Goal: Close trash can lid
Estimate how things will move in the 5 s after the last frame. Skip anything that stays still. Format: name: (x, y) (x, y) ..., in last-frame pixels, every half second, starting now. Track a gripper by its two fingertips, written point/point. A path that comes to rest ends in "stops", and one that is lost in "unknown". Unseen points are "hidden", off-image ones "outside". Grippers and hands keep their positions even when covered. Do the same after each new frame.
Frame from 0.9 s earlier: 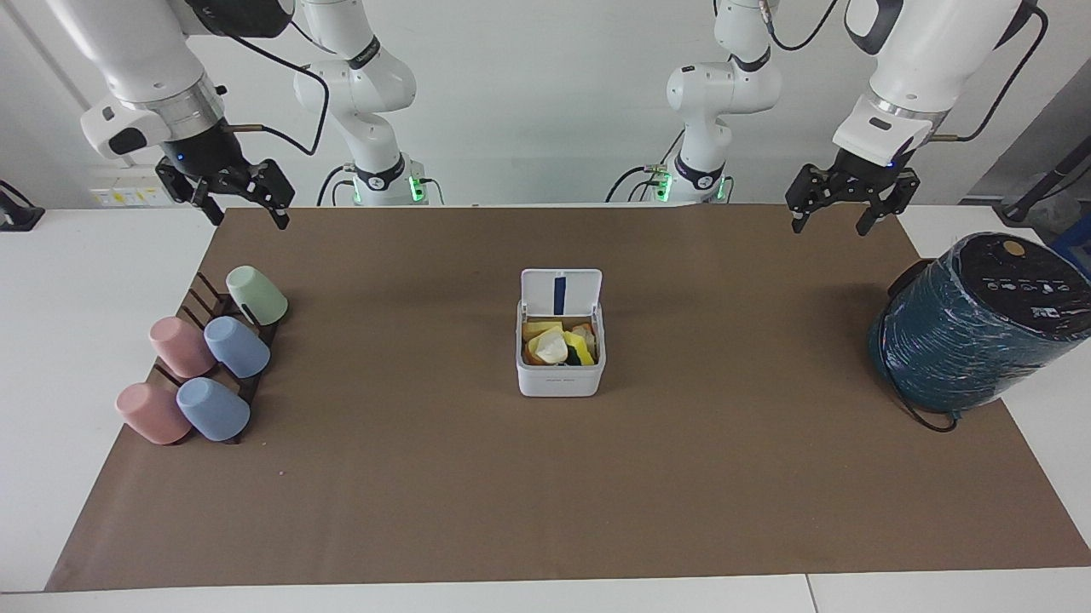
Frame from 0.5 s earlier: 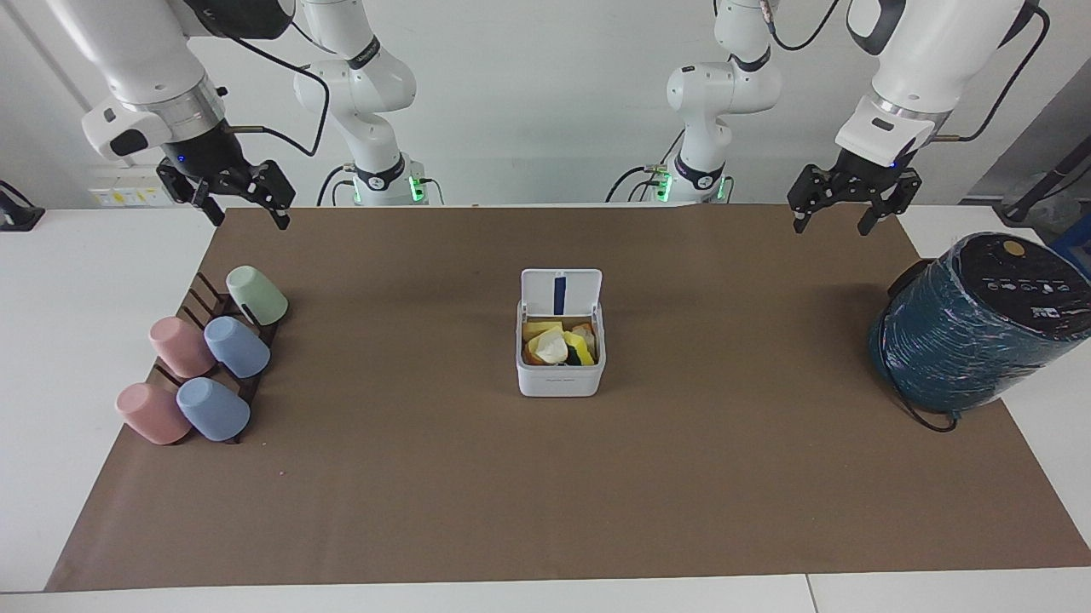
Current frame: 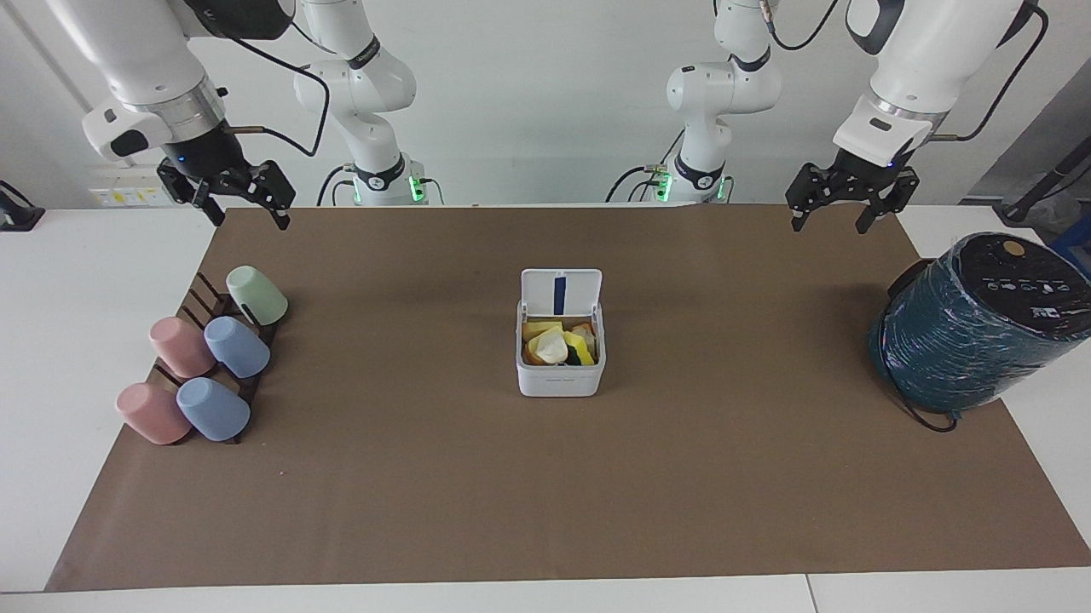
white trash can lid: (561, 293) (561, 293) (561, 293) (561, 293) (561, 293) (561, 298) (560, 311) (559, 325) stops
robot's left gripper: (800, 227)/(860, 228) (688, 222)/(750, 229) (604, 219)/(643, 229) (586, 240)/(587, 240) (566, 260)/(567, 261) (562, 277)/(563, 277) (575, 316)/(576, 316) (561, 358)/(562, 358) (558, 371)/(558, 371) stops

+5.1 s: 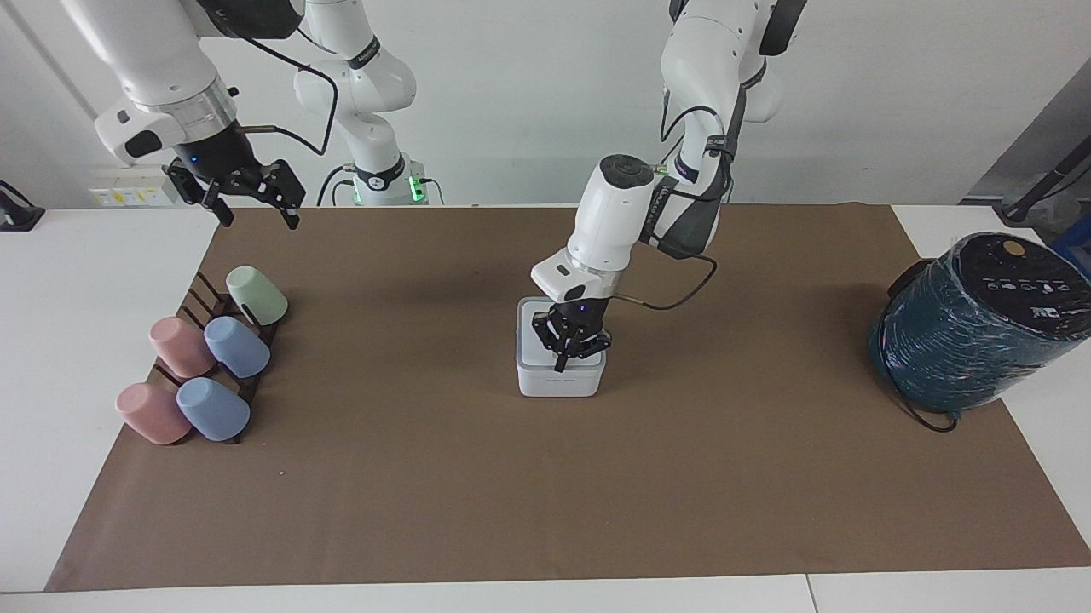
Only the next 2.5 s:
robot's left gripper: (558, 370)/(559, 370) (582, 357)/(582, 357) (613, 334)/(627, 336) (662, 323)/(716, 325) (746, 285)/(803, 287) (796, 247)/(855, 248)

